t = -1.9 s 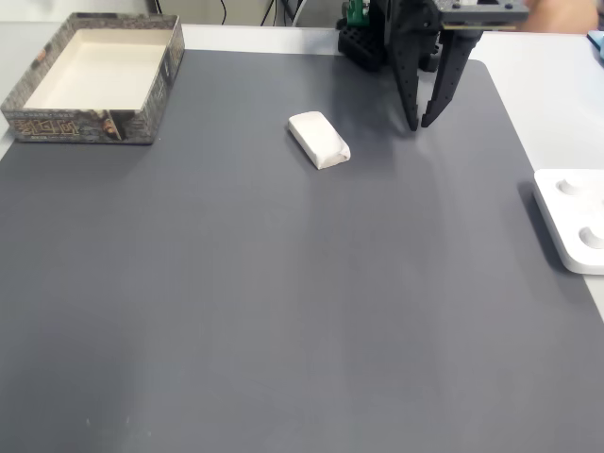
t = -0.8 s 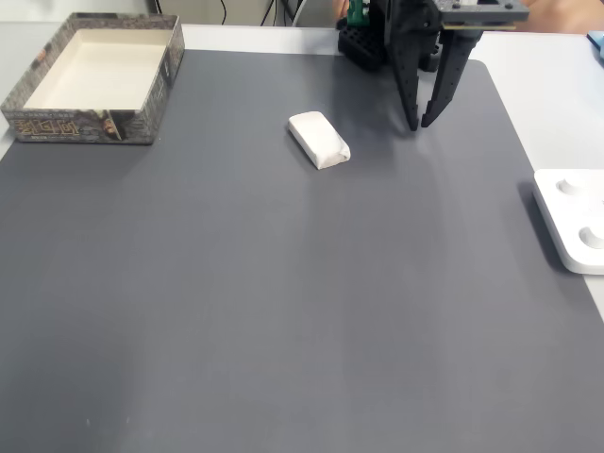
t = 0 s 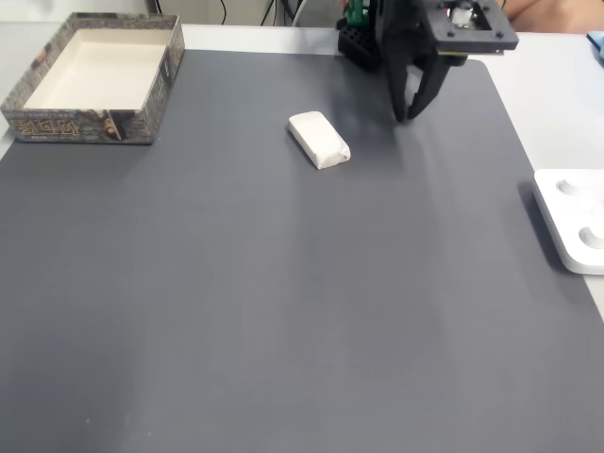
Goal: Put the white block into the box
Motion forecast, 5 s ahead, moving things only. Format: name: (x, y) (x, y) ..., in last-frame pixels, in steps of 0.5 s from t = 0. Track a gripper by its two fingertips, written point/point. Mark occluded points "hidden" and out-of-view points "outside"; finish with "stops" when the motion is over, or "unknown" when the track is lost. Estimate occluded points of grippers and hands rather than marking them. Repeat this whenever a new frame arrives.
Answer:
black gripper: (400, 121)/(411, 119) (362, 95)/(374, 93) (320, 93)/(330, 92) (313, 102)/(323, 99) (306, 112)/(315, 107) (302, 118)/(323, 105) (301, 120)/(342, 96) (299, 124)/(357, 89) (288, 139)/(349, 103) (277, 147)/(338, 111) (279, 149)/(339, 115)

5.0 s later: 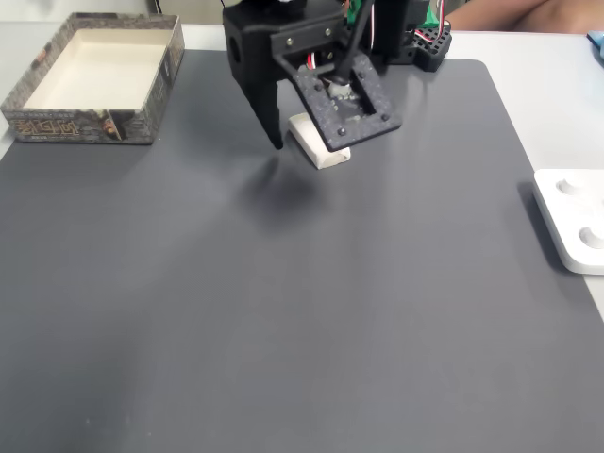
white block: (319, 140) (319, 140) (314, 143) (316, 124) (319, 106) (268, 57) (144, 14) (115, 44) (115, 72) (105, 79) (102, 81)
black gripper: (279, 149)/(339, 115) (283, 153)/(341, 119) (282, 153)/(326, 129) (288, 132)/(331, 112) (293, 112)/(337, 94) (245, 60)/(290, 54) (122, 16)/(170, 20) (97, 41)/(139, 50) (99, 67)/(137, 75) (89, 74)/(128, 82) (84, 78)/(127, 85)

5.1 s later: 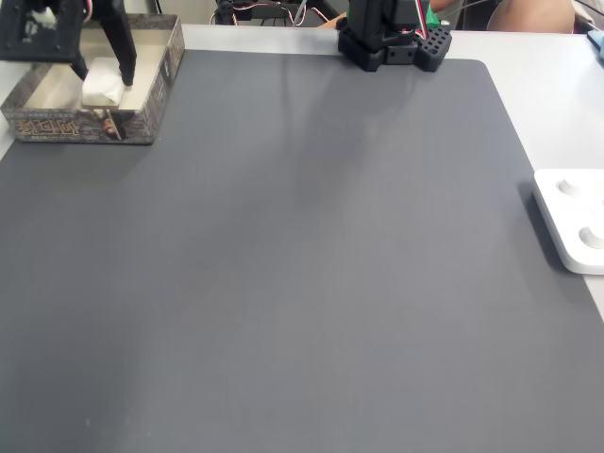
black gripper: (85, 79)/(128, 86) (68, 74)/(134, 77) outside outside outside (443, 73)/(455, 69) (428, 103)/(439, 99) (422, 125)/(433, 121) (414, 131)/(425, 127) (410, 130)/(421, 126) (410, 130)/(420, 126)

